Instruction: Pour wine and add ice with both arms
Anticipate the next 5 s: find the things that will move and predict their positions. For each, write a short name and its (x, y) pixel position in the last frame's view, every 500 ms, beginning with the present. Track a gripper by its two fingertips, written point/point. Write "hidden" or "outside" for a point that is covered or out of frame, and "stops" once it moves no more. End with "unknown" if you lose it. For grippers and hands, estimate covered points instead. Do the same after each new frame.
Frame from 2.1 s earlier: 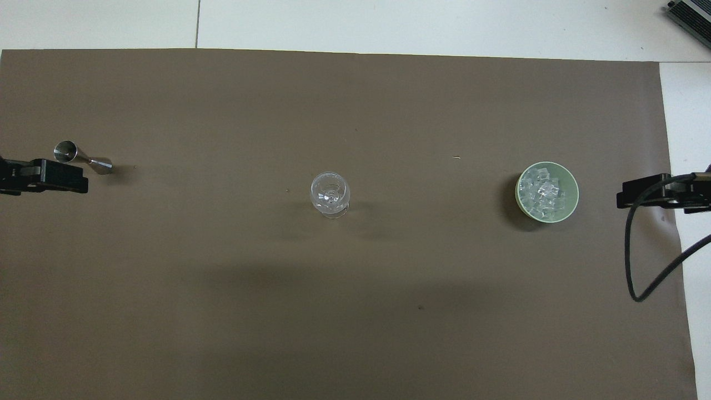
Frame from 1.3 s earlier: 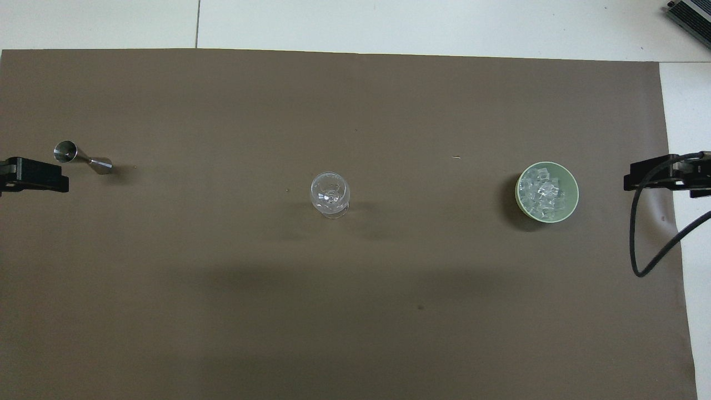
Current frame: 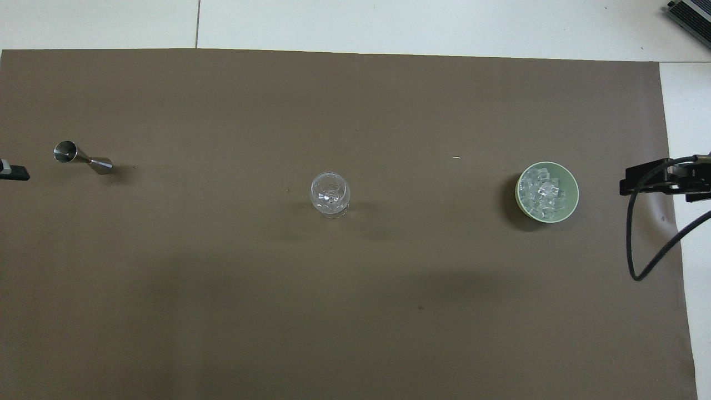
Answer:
robot's left gripper: (20, 174)/outside (6, 173)/outside outside outside outside outside/(19, 203) (15, 165)/(39, 203) (26, 168)/(50, 201) (33, 168)/(58, 196) (50, 170)/(75, 198) (64, 167)/(89, 193)

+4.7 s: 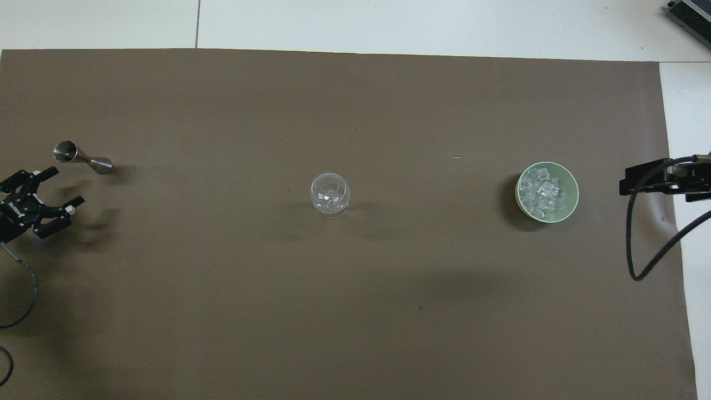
robot's left gripper: (55, 169)/(80, 196) (66, 165)/(91, 190) (68, 165)/(93, 188) (73, 159)/(99, 181) (73, 157)/(101, 180) (72, 156)/(100, 180) (70, 156)/(99, 177) (73, 154)/(100, 174) (76, 154)/(99, 170) stops

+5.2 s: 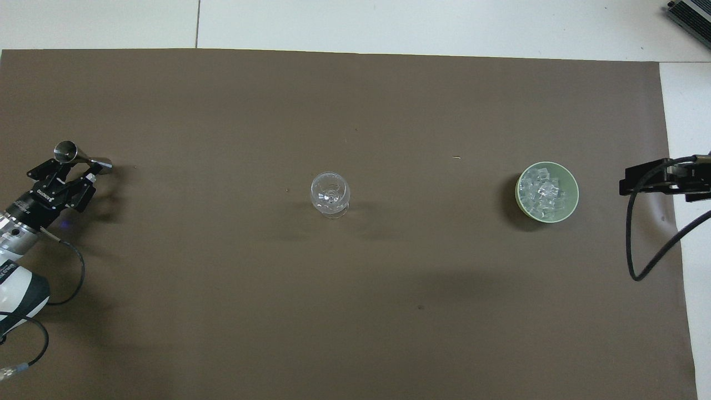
steel jigger: (82, 158) (82, 158) (82, 158) (82, 157) (81, 155) (86, 142) (106, 123) (147, 113) (194, 108) (239, 117) (262, 129)
robot's left gripper: (80, 152)/(97, 163) (80, 152)/(95, 162) (80, 152)/(93, 160) (84, 153)/(90, 157) (84, 152)/(91, 156) (88, 138)/(95, 143) (106, 120)/(113, 126) (149, 103)/(157, 110) (195, 102)/(203, 110) (231, 114)/(239, 122) (254, 125)/(261, 134)

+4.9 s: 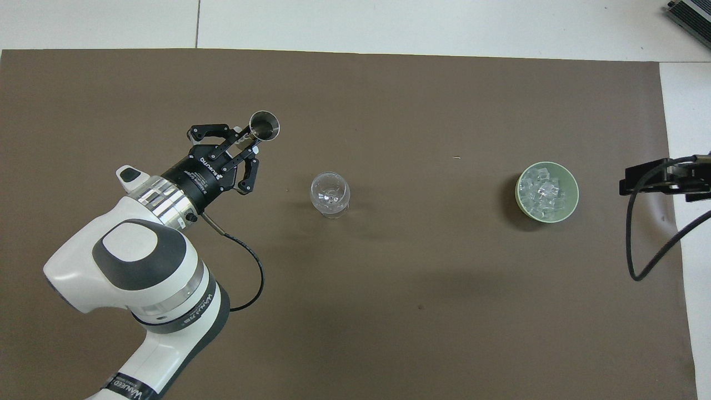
steel jigger: (260, 128) (279, 140) (288, 149) (292, 156) (295, 163) (298, 168) stops
robot's left gripper: (252, 124)/(259, 132) (268, 133)/(274, 142) (276, 139)/(282, 148) (284, 146)/(289, 156) (287, 152)/(291, 161) (292, 157)/(295, 166) (292, 158)/(295, 167) stops

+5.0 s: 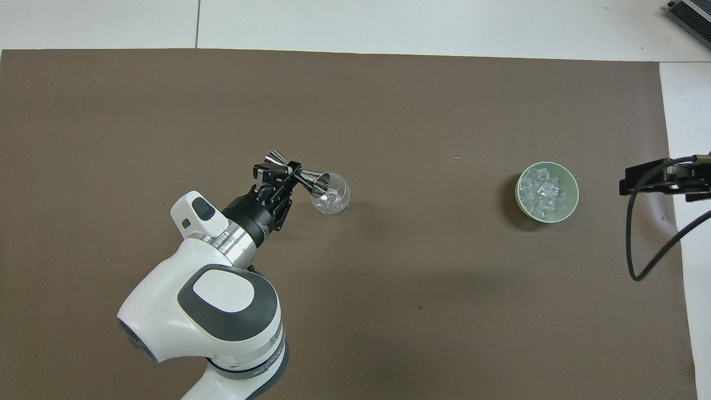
steel jigger: (299, 173) (298, 173) (299, 171) (299, 170) (299, 169) (300, 168) (299, 164) (286, 156) (253, 145) (197, 149) (126, 164)
robot's left gripper: (295, 162)/(296, 170) (295, 162)/(295, 170) (296, 159)/(296, 167) (296, 157)/(295, 165) (298, 157)/(296, 164) (300, 156)/(297, 163) (299, 152)/(296, 159) (301, 150)/(297, 157) (267, 134)/(267, 142) (190, 134)/(195, 143) (114, 155)/(124, 162)

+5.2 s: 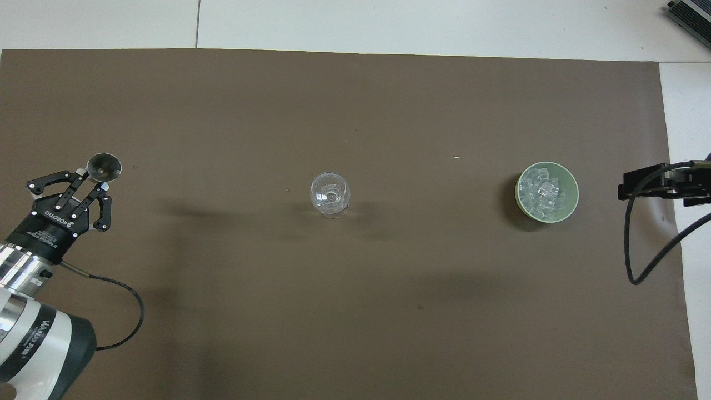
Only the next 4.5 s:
steel jigger: (102, 169) (78, 173) (76, 175) (75, 173) (77, 172) (82, 171) (82, 171) (86, 172) (90, 173) (92, 171)
robot's left gripper: (97, 161)/(108, 167) (76, 169)/(86, 174) (78, 171)/(87, 176) (77, 169)/(86, 173) (81, 168)/(90, 172) (83, 168)/(92, 171) (84, 167)/(92, 171) (87, 168)/(95, 172) (92, 168)/(100, 172) (93, 167)/(101, 171)
robot's right gripper: (685, 198)/(623, 192) (654, 184)/(598, 184) (617, 184)/(571, 201) (589, 174)/(554, 200) (571, 167)/(540, 195) (560, 175)/(534, 199) (556, 177)/(537, 195) (553, 181)/(539, 194) (549, 184)/(542, 191) (556, 178)/(548, 185)

